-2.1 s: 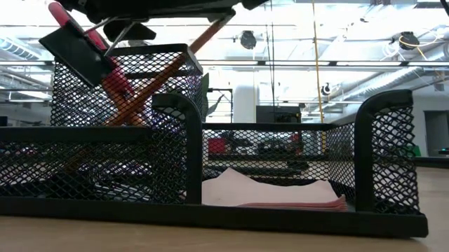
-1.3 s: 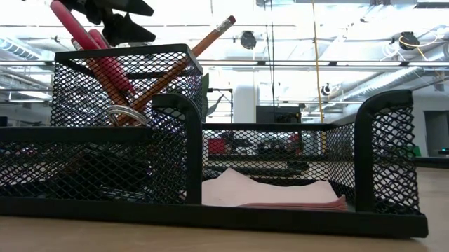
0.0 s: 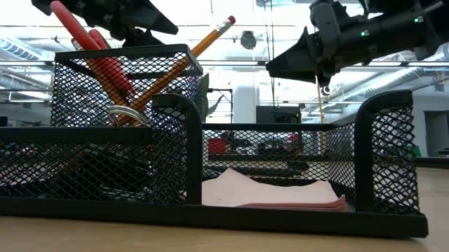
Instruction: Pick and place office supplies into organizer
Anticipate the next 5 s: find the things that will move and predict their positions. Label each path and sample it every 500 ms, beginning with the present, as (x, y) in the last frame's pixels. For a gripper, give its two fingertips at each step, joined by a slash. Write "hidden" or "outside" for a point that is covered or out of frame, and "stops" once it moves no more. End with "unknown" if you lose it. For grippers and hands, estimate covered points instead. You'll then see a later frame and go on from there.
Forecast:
black pen: (253, 172) (253, 172) (253, 172) (253, 172) (253, 172) (253, 172) (254, 169) (246, 116) (235, 79) (225, 62) (219, 53)
robot's left gripper: (177, 54)/(178, 32) (172, 65)/(169, 45) (172, 65)/(169, 47) (172, 66)/(169, 47) (172, 65)/(169, 46) (171, 66)/(170, 45) (172, 64)/(172, 41) (170, 66)/(172, 31) (163, 65)/(171, 19) (176, 72)/(185, 24) (181, 82)/(192, 31)
robot's right gripper: (268, 66)/(271, 72) (285, 108)/(284, 109) (285, 128)/(284, 128) (290, 158)/(289, 157) (279, 184)/(279, 179) (283, 186)/(283, 185) (271, 165)/(272, 163) (258, 119)/(259, 118) (254, 82)/(253, 81) (239, 59)/(238, 57) (238, 59)/(238, 57)

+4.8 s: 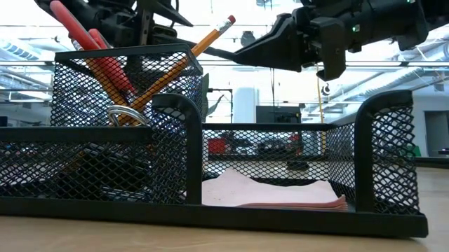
black pen: (219, 53) (218, 53) (218, 54) (217, 55) (217, 55) (216, 59) (215, 57) (229, 20) (229, 4) stops
robot's left gripper: (179, 79)/(190, 28) (181, 76)/(190, 31) (183, 65)/(188, 42) (186, 55)/(187, 47) (187, 53)/(187, 48) (186, 55)/(187, 50) (195, 55)/(195, 52) (213, 22)/(213, 19) (217, 8)/(217, 4) stops
robot's right gripper: (239, 58)/(238, 57) (238, 59)/(238, 58) (238, 59)/(238, 58) (238, 59)/(238, 58) (238, 60)/(238, 58) (236, 50)/(236, 47) outside outside/(287, 0) outside/(272, 13) outside outside

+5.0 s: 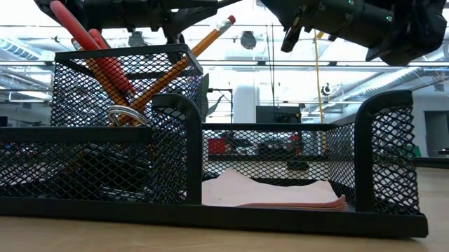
black pen: (231, 2) (232, 3) (226, 4) (204, 5) (179, 6) (161, 24) (153, 97) (152, 115) stops
robot's left gripper: (217, 8)/(216, 3) (218, 13)/(216, 2) (207, 51)/(207, 19) (188, 51)/(190, 23) (181, 43)/(182, 15) (180, 45)/(181, 18) (180, 45)/(181, 18) (178, 49)/(180, 24) (181, 66)/(186, 42) (202, 82)/(212, 55) (229, 87)/(245, 63)

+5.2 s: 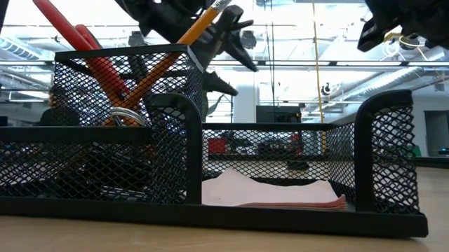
robot's left gripper: (238, 93)/(255, 70) (248, 100)/(265, 76) (255, 90)/(272, 65) (268, 72)/(285, 38) (246, 97)/(271, 77) (254, 133)/(282, 120) (261, 123)/(290, 112) (265, 148)/(296, 142) (276, 145)/(308, 141) (280, 155)/(312, 151) (282, 163)/(314, 159)
robot's right gripper: outside (349, 5)/(346, 9) (348, 17)/(345, 21) (348, 24)/(344, 28) (347, 25)/(344, 29) (347, 28)/(344, 31) (347, 28)/(344, 32) (347, 30)/(344, 34) stops

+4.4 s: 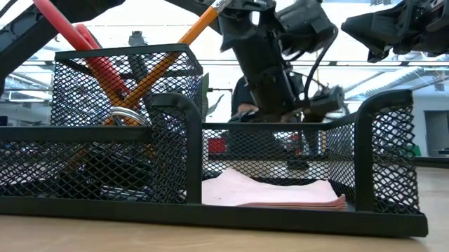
small pale eraser: (293, 173) (293, 173) (293, 173) (295, 172) (297, 163) (288, 133) hidden hidden hidden hidden hidden
robot's left gripper: (280, 154)/(312, 150) (283, 160)/(315, 156) (283, 163)/(313, 160) (287, 168)/(302, 167) (294, 152)/(308, 152) (276, 104)/(289, 103) (268, 13)/(282, 0) outside outside outside outside

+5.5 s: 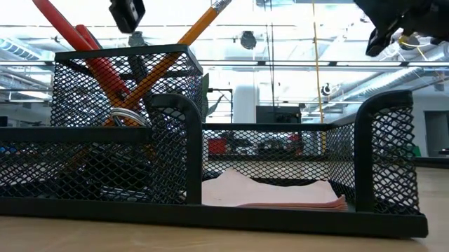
robot's left gripper: outside outside outside outside outside outside outside outside (177, 7)/outside (173, 20)/outside (164, 15)/outside
robot's right gripper: outside/(351, 3) (322, 11)/(318, 15) outside outside outside outside outside outside outside outside outside

